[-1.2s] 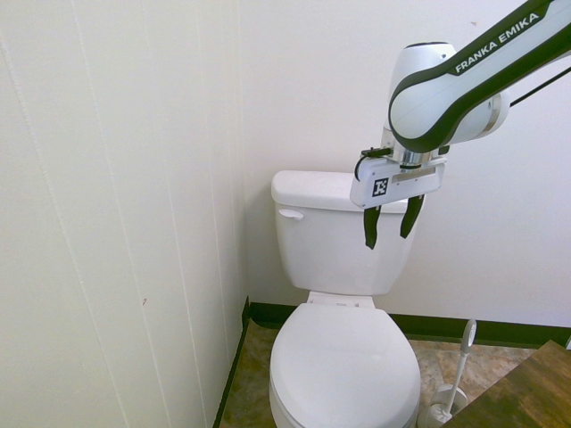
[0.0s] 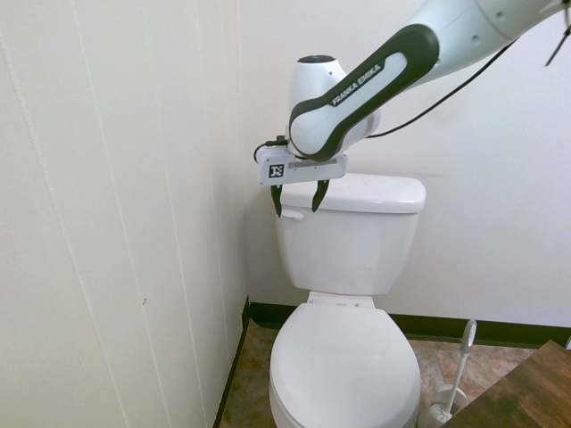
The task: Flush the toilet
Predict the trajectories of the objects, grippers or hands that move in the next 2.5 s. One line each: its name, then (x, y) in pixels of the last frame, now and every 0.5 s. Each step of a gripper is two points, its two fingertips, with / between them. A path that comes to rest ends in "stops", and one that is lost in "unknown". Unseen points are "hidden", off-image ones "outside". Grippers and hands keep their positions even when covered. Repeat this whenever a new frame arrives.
robot gripper: (279, 217)/(314, 212) (276, 211)/(304, 208) (272, 205)/(294, 204) (280, 207)/(289, 206) (284, 212)/(286, 212) (285, 218)/(287, 218)

